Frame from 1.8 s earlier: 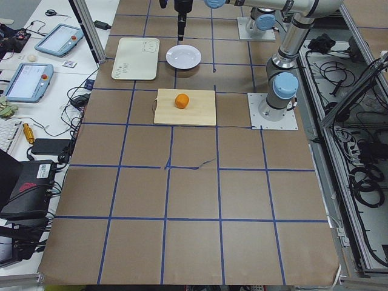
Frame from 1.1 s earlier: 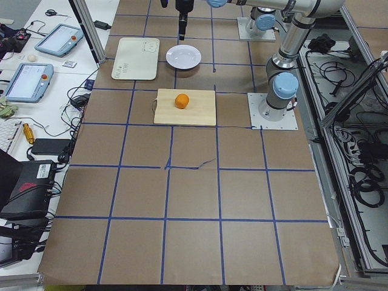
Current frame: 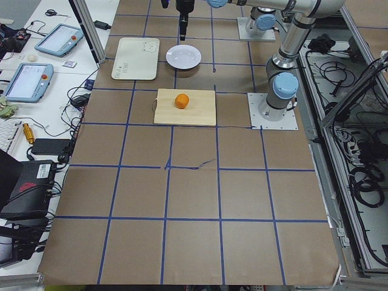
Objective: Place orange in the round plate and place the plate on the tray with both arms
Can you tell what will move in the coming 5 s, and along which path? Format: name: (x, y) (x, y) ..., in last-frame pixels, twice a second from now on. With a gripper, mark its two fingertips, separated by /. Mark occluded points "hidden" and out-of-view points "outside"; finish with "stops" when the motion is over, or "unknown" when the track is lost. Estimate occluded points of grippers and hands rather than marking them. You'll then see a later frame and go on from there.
orange: (182, 101) (182, 101) (182, 101) (182, 101) (182, 100) (182, 99) (180, 99) (179, 99) (177, 101) (175, 102) (174, 97)
robot's left gripper: (183, 41)/(184, 29) (185, 57)/(186, 46) (182, 81)/(187, 71) (182, 98)/(188, 88) (184, 104)/(191, 94) (184, 104)/(190, 95) (181, 105)/(188, 95) (177, 107)/(183, 98) (174, 109)/(179, 100) (173, 113)/(178, 103) (173, 105)/(177, 95)

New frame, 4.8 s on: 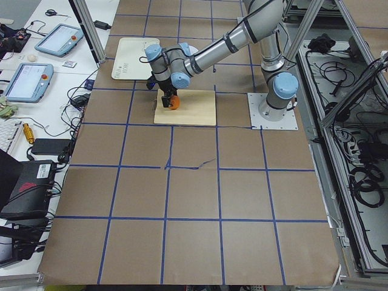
orange: (173, 102) (175, 89) (177, 77) (181, 67) (185, 57) (185, 53) (182, 53) (183, 53) stops
robot's left gripper: (173, 110)/(177, 100) (174, 98)/(178, 89) (177, 83)/(180, 74) (182, 61)/(183, 53) (184, 58)/(184, 49) (181, 56)/(182, 46) (182, 56)/(182, 45) (189, 42)/(189, 31) (192, 36)/(192, 24) (189, 40)/(190, 29) (187, 46)/(189, 34)
robot's right gripper: outside outside outside outside outside outside outside (176, 23)/(177, 18) (182, 37)/(183, 34) (184, 45)/(186, 43) (185, 48)/(187, 47)

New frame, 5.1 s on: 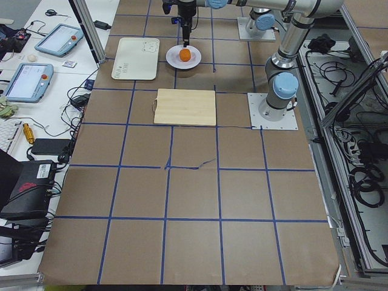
orange: (185, 55) (185, 55) (185, 55) (185, 55) (173, 50) (161, 45) (152, 46) (145, 52) (139, 57) (139, 56) (140, 54)
white round plate: (184, 57) (184, 57) (184, 57) (184, 56) (171, 51) (159, 46) (150, 46) (144, 51) (139, 55) stops
robot's right gripper: (186, 49)/(187, 47) (187, 52)/(188, 50) (187, 53)/(188, 51) (187, 54)/(188, 53) (184, 52)/(185, 52) (170, 42)/(170, 42) (149, 43)/(149, 43) (145, 49)/(145, 49) (141, 45)/(144, 44) (144, 25)/(149, 20) (161, 3)/outside

